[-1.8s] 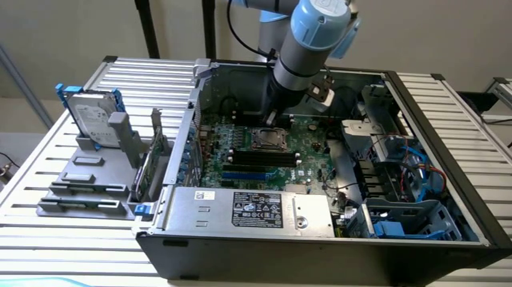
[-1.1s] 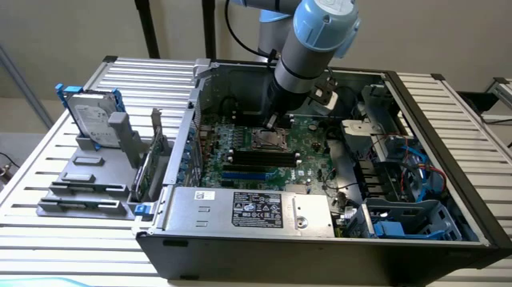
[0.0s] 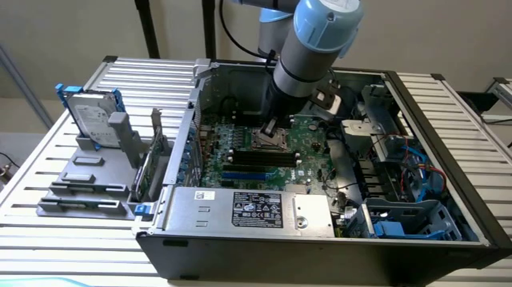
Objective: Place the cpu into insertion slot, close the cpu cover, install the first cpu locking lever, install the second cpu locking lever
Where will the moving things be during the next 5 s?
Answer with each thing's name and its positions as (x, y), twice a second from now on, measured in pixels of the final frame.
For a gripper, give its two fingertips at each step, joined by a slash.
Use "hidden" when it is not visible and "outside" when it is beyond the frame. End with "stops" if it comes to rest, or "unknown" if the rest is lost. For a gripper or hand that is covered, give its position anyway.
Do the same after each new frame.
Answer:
gripper: (269, 133)/(269, 133) (268, 134)/(269, 134) (266, 135)/(266, 135) (262, 136)/(262, 136) (259, 136)/(259, 136) (257, 137)/(258, 137) (254, 139)/(254, 139) (253, 140)/(253, 140) (251, 143)/(252, 143) (249, 146)/(249, 146) (248, 148)/(248, 148)

